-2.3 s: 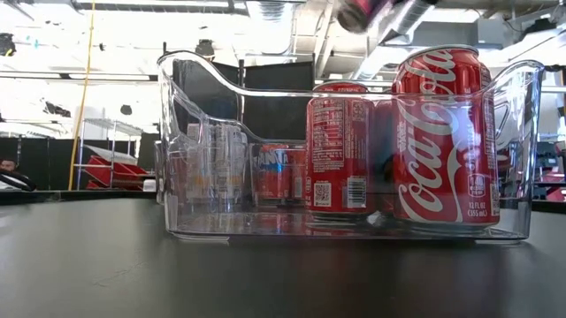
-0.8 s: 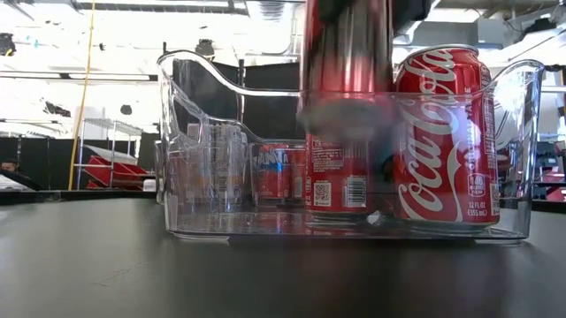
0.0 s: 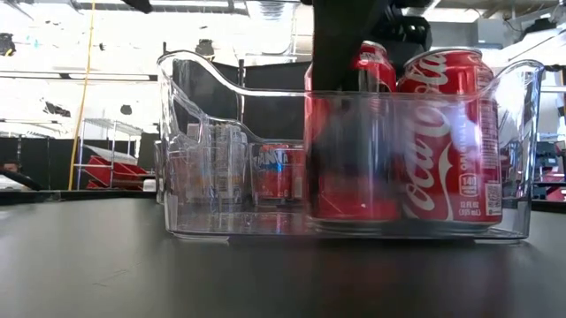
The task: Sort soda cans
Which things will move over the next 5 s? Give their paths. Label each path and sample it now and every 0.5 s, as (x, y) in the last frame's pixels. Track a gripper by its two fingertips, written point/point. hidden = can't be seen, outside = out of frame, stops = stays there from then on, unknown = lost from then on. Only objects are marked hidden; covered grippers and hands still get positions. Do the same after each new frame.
clear plastic bin: (350, 150) (350, 150) (350, 150) (350, 150) (350, 150) (350, 150) (350, 150) (350, 150) (358, 149) (372, 147) (364, 151)
red and black Coca-Cola can: (351, 138) (352, 138) (353, 139) (353, 139) (353, 139) (353, 139) (353, 139) (353, 139) (363, 139) (386, 140) (395, 149)
red Coca-Cola can: (448, 141) (448, 141) (448, 141) (448, 141) (448, 141) (448, 141) (448, 141) (448, 141) (456, 142) (468, 146) (448, 154)
robot's left gripper: (148, 10)/outside (120, 17)/outside (136, 22)/(128, 6) (132, 31)/(132, 30) outside outside (168, 74)/(168, 74) (172, 146)/(172, 146) (195, 148)/(195, 148) (195, 144)/(195, 144) (224, 109)/(224, 109)
robot's right gripper: (333, 100)/(366, 121) outside/(370, 45) outside outside outside outside outside outside outside (511, 193)/(511, 193) (498, 201)/(498, 201)

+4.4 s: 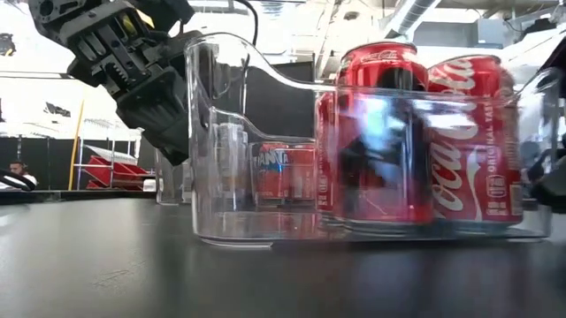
clear plastic bin: (373, 147) (365, 150) (358, 153) (355, 153) (355, 153) (355, 153) (355, 153) (355, 153) (356, 155) (359, 161) (359, 163)
red and black Coca-Cola can: (384, 139) (393, 147) (401, 154) (401, 154) (402, 155) (402, 155) (402, 155) (402, 155) (400, 156) (395, 160) (394, 161)
red Coca-Cola can: (472, 144) (452, 152) (434, 159) (428, 160) (427, 160) (427, 160) (427, 160) (427, 160) (425, 161) (419, 165) (418, 165)
robot's left gripper: (198, 146)/(198, 146) (217, 121)/(217, 121) (246, 97)/(246, 97) (296, 61)/(296, 61) (299, 20)/(299, 20) outside (155, 64)/(155, 64) (171, 60)/(171, 60) (159, 67)/(159, 67) (156, 74)/(156, 74) (152, 30)/(152, 30)
robot's right gripper: (522, 192)/(522, 192) (501, 201)/(501, 201) (482, 201)/(482, 201) (518, 178)/(518, 178) outside (403, 84)/(403, 84) (226, 52)/(226, 52) (350, 167)/(350, 167) (407, 120)/(407, 120) (422, 109)/(422, 109) outside

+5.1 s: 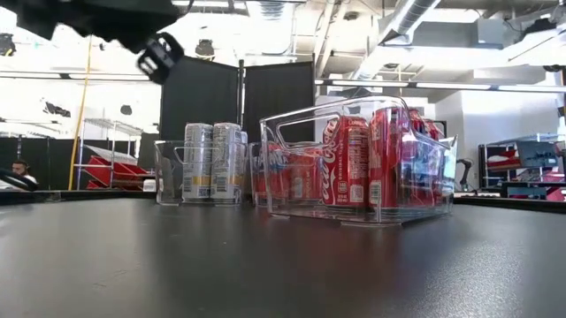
clear plastic bin: (359, 163) (359, 163) (359, 163) (359, 163) (363, 162) (370, 161) (384, 161) (432, 161) (444, 163) (428, 167) (411, 170)
red and black Coca-Cola can: (394, 161) (394, 161) (394, 161) (394, 161) (401, 161) (410, 161) (420, 161) (441, 164) (443, 165) (427, 168) (410, 170)
red Coca-Cola can: (346, 164) (346, 164) (346, 164) (346, 164) (350, 164) (357, 163) (363, 164) (383, 164) (388, 165) (380, 168) (371, 170)
robot's left gripper: (175, 9)/(175, 9) (186, 42)/(186, 42) (183, 137)/(183, 137) (246, 193)/(246, 193) (275, 182)/(275, 182) (279, 173)/(279, 173) (286, 163)/(286, 163) (346, 168)/(346, 168) (348, 149)/(348, 149) (347, 150)/(347, 150) (338, 137)/(338, 137)
robot's right gripper: outside outside outside outside outside outside outside outside (518, 136)/(518, 136) (493, 149)/(493, 149) (466, 162)/(466, 162)

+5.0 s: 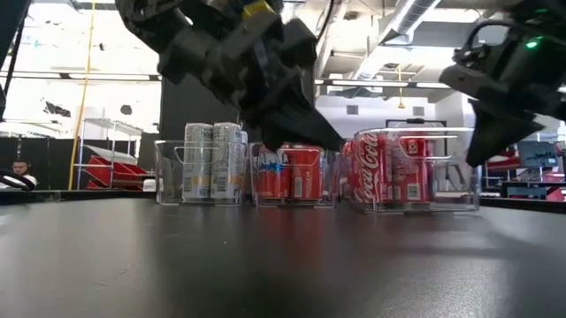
clear plastic bin: (411, 170) (390, 175) (385, 177) stops
red and black Coca-Cola can: (410, 170) (395, 175) (388, 176) stops
red Coca-Cola can: (371, 170) (361, 174) stops
robot's left gripper: (338, 137)/(338, 137) (302, 75)/(302, 75) (276, 81)/(276, 81) (268, 52)/(268, 52) outside outside outside outside (147, 12)/(147, 12) (147, 31)/(147, 31) (141, 87)/(141, 87)
robot's right gripper: (466, 162)/(466, 162) (430, 173)/(430, 173) (415, 178)/(415, 178) (409, 162)/(411, 163) (367, 35)/(367, 36) outside outside outside outside (397, 3)/(397, 3) (410, 20)/(410, 20)

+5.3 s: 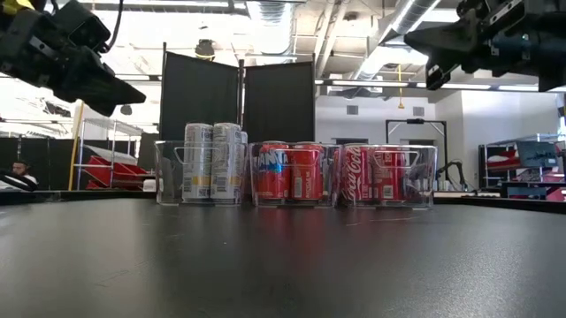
robot's left gripper: (143, 95)/(143, 95) (140, 87)/(140, 87) (129, 84)/(129, 84) (124, 83)/(124, 83) (119, 65)/(119, 65) (125, 55)/(125, 55) (129, 53)/(129, 53) (121, 22)/(121, 22) (114, 23)/(114, 23) (136, 62)/(136, 62) (138, 76)/(138, 76)
robot's right gripper: (410, 34)/(410, 34) (413, 28)/(413, 28) (412, 40)/(412, 40) (421, 59)/(421, 59) (431, 47)/(431, 47) (444, 42)/(444, 42) (455, 54)/(455, 54) (451, 61)/(451, 61) (443, 63)/(443, 63) (447, 64)/(447, 64) (452, 61)/(452, 61)

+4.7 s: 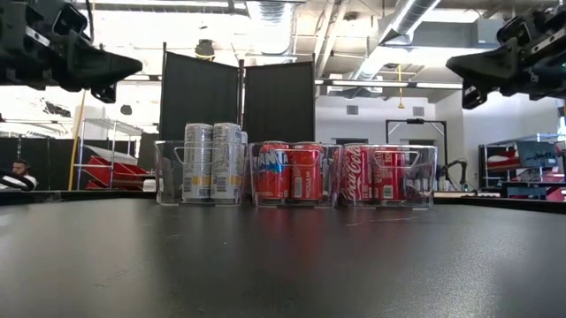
robot's right gripper: (452, 61)/(452, 61) (451, 71)/(451, 71) (451, 77)/(451, 77) stops

